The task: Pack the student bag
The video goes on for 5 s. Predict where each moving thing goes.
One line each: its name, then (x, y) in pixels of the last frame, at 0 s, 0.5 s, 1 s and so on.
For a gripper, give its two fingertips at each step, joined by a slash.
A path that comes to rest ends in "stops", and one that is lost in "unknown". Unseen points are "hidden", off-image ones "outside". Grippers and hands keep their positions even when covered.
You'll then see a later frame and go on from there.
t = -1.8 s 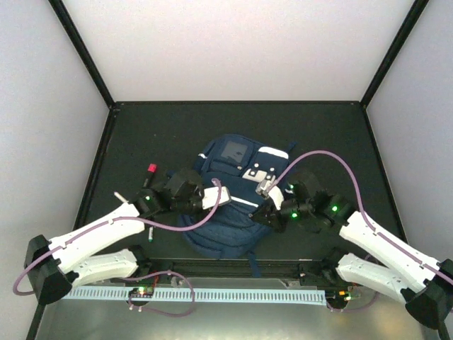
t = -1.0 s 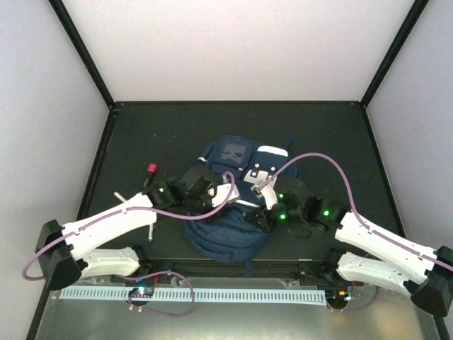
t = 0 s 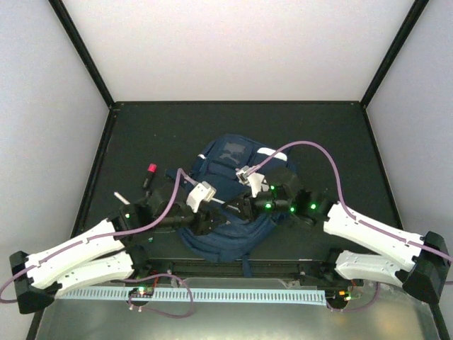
left gripper: (226, 224)/(229, 220) (226, 227)/(229, 223) (226, 230)/(229, 226) (226, 232)/(228, 229) (225, 231)/(228, 228) (223, 229)/(225, 226) (217, 226)/(219, 222) (218, 225)/(220, 221) (224, 226)/(226, 222) (221, 221)/(222, 217) (201, 207)/(202, 203)
right gripper: (222, 205)/(225, 208) (230, 209)/(232, 213) (237, 214)/(240, 217) (244, 218)/(246, 221) (244, 221)/(246, 224) (245, 230)/(247, 234) (243, 234)/(245, 238) (242, 233)/(245, 237) (243, 230)/(246, 234) (248, 228)/(250, 232) (261, 225)/(264, 229)

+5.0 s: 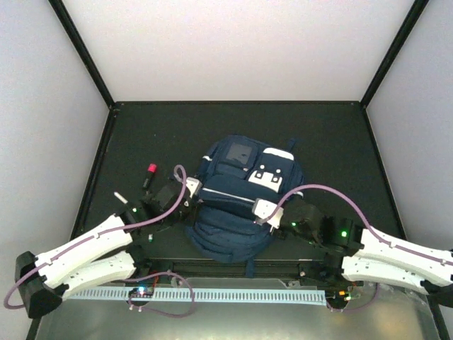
navy blue backpack: (242, 198) (248, 200) (250, 200) (251, 200) (253, 195) stops
black highlighter with pink cap: (149, 176) (149, 176) (149, 176) (149, 176) hidden hidden hidden (150, 176) (162, 174) (189, 181) (224, 196)
left gripper: (199, 205)/(200, 202) (204, 194)/(205, 191) (206, 190)/(208, 186) (208, 189)/(210, 186) (210, 176)/(210, 170) (194, 173)/(191, 168) (173, 175)/(166, 173) (154, 176)/(146, 176) (165, 174)/(160, 173) (191, 183)/(188, 180) (227, 197)/(224, 193)
right gripper: (263, 225)/(266, 229) (267, 223)/(270, 226) (247, 222)/(250, 226) (249, 220)/(252, 223) (251, 198)/(254, 201) (253, 190)/(255, 193) (254, 188)/(257, 191) (256, 186)/(258, 190) (251, 180)/(254, 183) (247, 172)/(249, 176) (245, 169)/(247, 172)

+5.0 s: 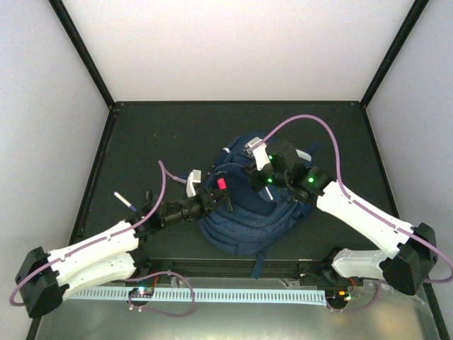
black highlighter with pink cap: (225, 195) (239, 186) (252, 183) (257, 183) stops
white marker with green tip: hidden hidden (151, 223) (151, 223) (151, 223) (151, 223) (152, 223) (156, 222) (166, 212) (180, 194) (187, 189)
left gripper: (228, 196)/(225, 193) (238, 189)/(236, 184) (242, 187)/(242, 175) (225, 191)/(231, 173) (189, 201)/(187, 183) (168, 203)/(164, 185) (161, 210)/(148, 212) (162, 211)/(155, 212) (168, 204)/(163, 202) (178, 189)/(176, 185) (185, 183)/(182, 180)
right gripper: (245, 169)/(247, 172) (247, 170)/(249, 173) (250, 170)/(252, 174) (255, 168)/(257, 171) stops

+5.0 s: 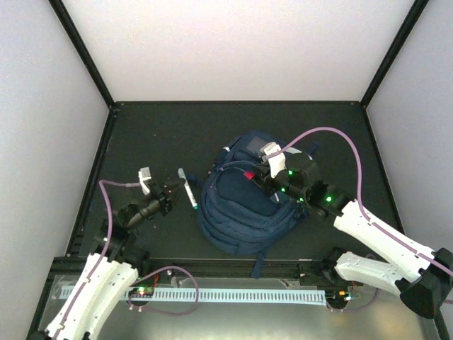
white marker with green tip: (188, 188) (223, 200) (242, 195) (254, 192) stops
black highlighter with green cap: hidden (147, 203) (147, 203) (147, 203) (147, 203) (147, 203) (147, 203) (149, 202) (151, 201) (169, 194) (207, 201)
left gripper: (185, 183)/(183, 180) (222, 193)/(220, 190) (241, 187)/(238, 183) (250, 183)/(249, 177) (239, 188)/(240, 178) (211, 197)/(209, 182) (176, 202)/(170, 181) (165, 200)/(157, 190) (156, 197)/(147, 198) (171, 192)/(166, 190) (208, 200)/(206, 196)

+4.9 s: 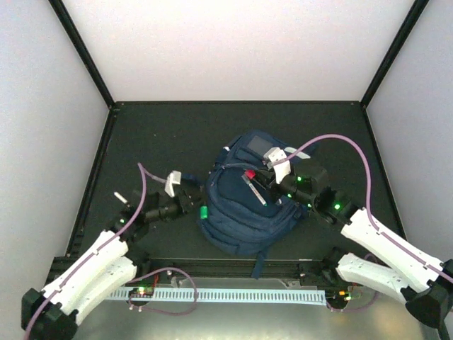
black highlighter with green cap: (203, 202) (229, 197) (248, 192) stops
white pen with purple cap: (125, 202) (125, 202) (125, 202) (125, 202) (125, 202) hidden (125, 202) (126, 200) (127, 198) (152, 189) (198, 196)
left gripper: (205, 200)/(202, 196) (231, 195)/(228, 191) (248, 190)/(245, 184) (241, 188)/(239, 177) (208, 190)/(205, 176) (159, 188)/(152, 177) (137, 188)/(120, 197) (133, 191)/(121, 198) (130, 194)/(123, 198) (154, 190)/(150, 188) (199, 199)/(197, 195)

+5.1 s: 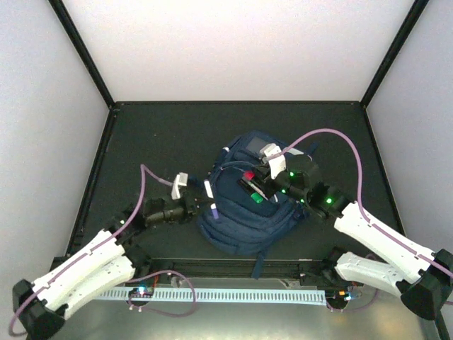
black highlighter with green cap: (251, 191) (251, 191) (252, 190) (253, 190) (253, 190) hidden hidden hidden (260, 202) (260, 203) hidden
white pen with purple cap: (211, 200) (241, 197) (252, 182) (260, 182) (260, 183) hidden hidden hidden hidden hidden hidden
left gripper: (213, 203)/(211, 199) (244, 201)/(242, 197) (253, 184)/(250, 178) (251, 183)/(246, 172) (230, 179)/(230, 171) (220, 180)/(222, 174) (219, 179)/(220, 174) (217, 180)/(218, 176) (218, 186)/(219, 183) (222, 188)/(223, 185) (223, 190)/(224, 186)
right gripper: (254, 167)/(256, 171) (255, 167)/(257, 171) (257, 169)/(259, 172) (257, 169)/(259, 173) (255, 173)/(257, 177) (250, 191)/(252, 194) (246, 206)/(248, 210) (251, 205)/(253, 208) (258, 198)/(260, 201) (262, 201)/(264, 204) (265, 207)/(267, 210)

